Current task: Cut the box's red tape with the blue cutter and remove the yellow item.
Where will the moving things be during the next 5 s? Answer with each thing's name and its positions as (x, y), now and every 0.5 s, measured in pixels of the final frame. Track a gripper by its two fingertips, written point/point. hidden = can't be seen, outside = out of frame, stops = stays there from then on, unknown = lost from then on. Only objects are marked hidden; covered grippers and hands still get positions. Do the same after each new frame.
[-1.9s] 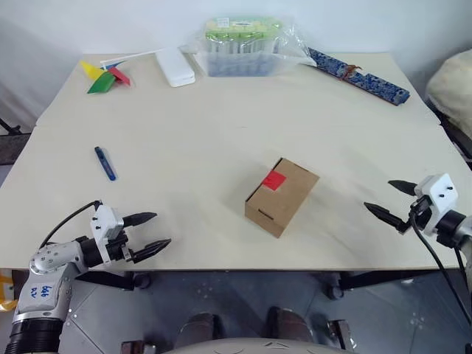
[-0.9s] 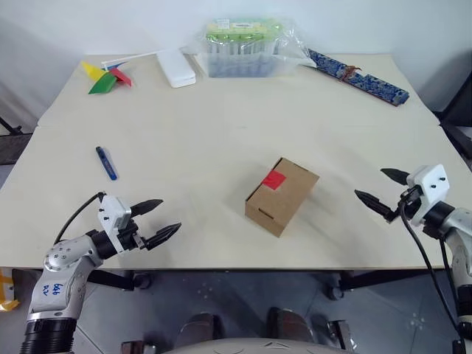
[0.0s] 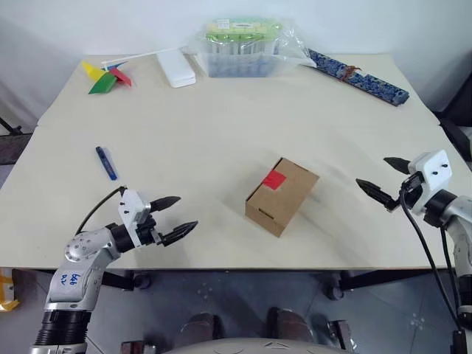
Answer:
brown cardboard box with red tape: (281, 196) (281, 196) (281, 196) (281, 196) (281, 196) (278, 187) (269, 182) (270, 184) (279, 185) (289, 189) (291, 191)
blue cutter: (106, 163) (106, 163) (106, 163) (106, 163) (106, 163) (106, 163) (109, 161) (110, 160) stops
left gripper: (181, 198)/(198, 222) (197, 212)/(208, 228) (213, 227)/(218, 234) (238, 236)/(238, 238) (256, 225)/(257, 227) (244, 196)/(245, 198) (235, 175)/(236, 178) (238, 170)/(238, 173) (246, 171)/(247, 174) (255, 175)/(256, 178) (255, 177)/(256, 180)
right gripper: (383, 159)/(355, 179) (361, 159)/(344, 172) (339, 159)/(332, 166) (312, 160)/(312, 162) (304, 167)/(304, 170) (307, 180)/(307, 183) (300, 192)/(299, 195) (299, 199)/(298, 202) (308, 202)/(308, 205) (321, 206)/(320, 209) (333, 209)/(332, 212)

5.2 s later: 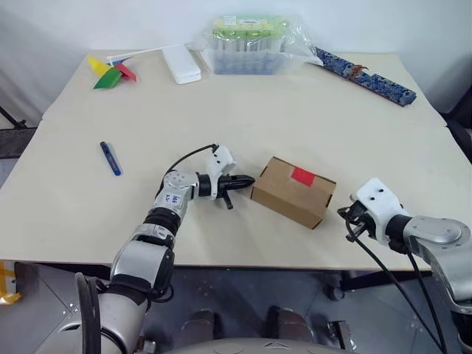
blue cutter: (111, 159) (109, 159) (108, 160) (108, 160) (108, 160) hidden (108, 160) (108, 160) (101, 158) (124, 176) (176, 211)
left gripper: (254, 178)/(255, 181) (212, 180)/(213, 183) (170, 182)/(171, 184) (151, 174)/(158, 177) (116, 156)/(145, 159) (104, 140)/(131, 134) (98, 158)/(123, 158) (102, 167)/(121, 167) (103, 170)/(109, 170) (116, 188)/(121, 190) (162, 215)/(164, 220)
right gripper: (338, 210)/(337, 212) (354, 190)/(353, 192) (363, 169)/(363, 171) (344, 160)/(342, 167) (339, 142)/(325, 168) (317, 131)/(305, 159) (318, 132)/(306, 160) (321, 133)/(309, 162) (322, 138)/(310, 167) (333, 138)/(320, 168) (315, 160)/(304, 195)

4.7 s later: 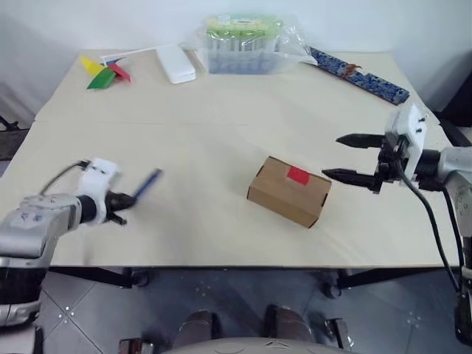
blue cutter: (146, 185) (196, 228) (214, 233) (217, 233) (216, 236) (215, 239) (215, 240) (213, 241) (212, 240) (205, 229) (210, 169)
left gripper: (133, 198)/(136, 201) (181, 227)/(182, 232) (198, 228)/(198, 234) (202, 229)/(201, 234) (201, 231)/(200, 237) (201, 234)/(200, 239) (201, 235)/(199, 241) (199, 236)/(198, 241) (198, 236)/(197, 242) (192, 226)/(191, 232) (196, 167)/(197, 174)
right gripper: (336, 140)/(322, 171) (302, 173)/(292, 211) (272, 209)/(267, 225) (244, 231)/(241, 236) (233, 234)/(231, 239) (237, 234)/(235, 238) (232, 237)/(230, 242) (220, 237)/(218, 241) (208, 236)/(206, 240) (229, 202)/(227, 211) (266, 135)/(251, 153)

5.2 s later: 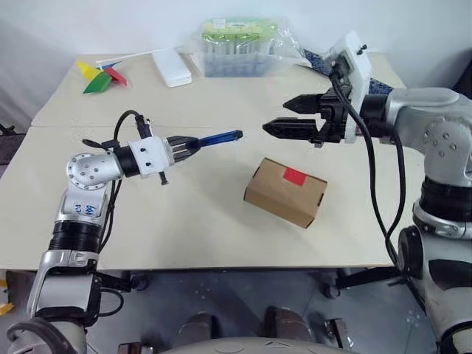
blue cutter: (214, 140) (230, 132) (232, 133) (235, 134) (232, 131) (230, 129) (229, 128) (229, 128) (229, 129) (244, 119) (298, 124)
left gripper: (199, 139)/(201, 146) (215, 131)/(217, 139) (217, 131)/(219, 140) (221, 132)/(223, 141) (218, 130)/(220, 139) (215, 128)/(218, 137) (215, 128)/(217, 136) (215, 128)/(217, 136) (213, 125)/(217, 139) (165, 103)/(185, 140) (211, 130)/(223, 161)
right gripper: (282, 105)/(262, 127) (243, 122)/(234, 131) (235, 125)/(231, 130) (240, 122)/(237, 126) (240, 115)/(233, 123) (247, 121)/(241, 129) (244, 123)/(239, 130) (237, 121)/(235, 126) (240, 122)/(238, 126) (258, 111)/(256, 116) (312, 117)/(310, 123)

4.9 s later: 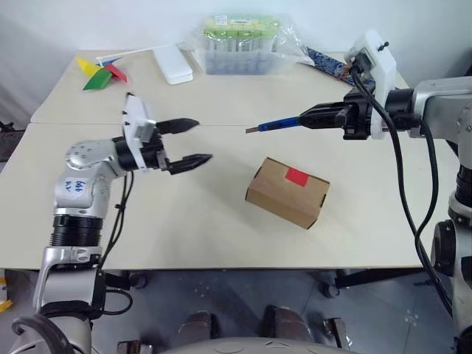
brown cardboard box with red tape: (288, 192) (288, 192) (296, 194) (296, 194) (296, 194) (296, 194) (296, 194) (296, 195) (298, 196) stops
blue cutter: (287, 123) (344, 128) (332, 152) (320, 153) (316, 156) (321, 160) (326, 162) (329, 162) (332, 164) (335, 166) (339, 168)
left gripper: (200, 123)/(213, 156) (256, 158)/(262, 183) (275, 177)/(274, 180) (275, 186)/(274, 189) (277, 187)/(277, 190) (277, 186)/(276, 188) (277, 184)/(276, 187) (277, 183)/(276, 185) (279, 181)/(278, 184) (281, 180)/(279, 183) (283, 180)/(282, 183)
right gripper: (300, 116)/(299, 122) (358, 124)/(355, 130) (347, 146)/(343, 153) (334, 147)/(331, 153) (329, 150)/(327, 157) (334, 154)/(332, 160) (339, 155)/(337, 161) (340, 155)/(338, 161) (344, 157)/(342, 163) (348, 160)/(345, 167) (350, 162)/(348, 169)

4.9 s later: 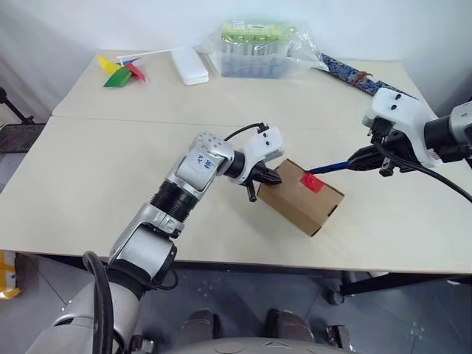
brown cardboard box with red tape: (300, 197) (304, 199) (310, 202) (309, 204) (310, 206) (307, 209) (305, 211) (295, 209) (295, 209) (307, 213) (315, 215)
blue cutter: (337, 167) (345, 172) (355, 180) (356, 183) (358, 187) (358, 194) (358, 202) (345, 196) (340, 192) (353, 199) (365, 205)
left gripper: (282, 180)/(281, 183) (287, 179)/(286, 182) (294, 179)/(292, 182) (294, 180)/(292, 183) (295, 181)/(294, 184) (295, 183)/(294, 186) (296, 184)/(294, 187) (287, 190)/(285, 192) (288, 198)/(286, 201) (301, 202)/(299, 205) (310, 203)/(309, 206)
right gripper: (349, 161)/(347, 167) (357, 167)/(355, 173) (368, 174)/(366, 181) (368, 177)/(366, 184) (370, 181)/(368, 187) (373, 190)/(370, 197) (376, 199)/(371, 207) (361, 193)/(357, 200) (356, 190)/(351, 197) (368, 196)/(364, 204) (382, 202)/(378, 211)

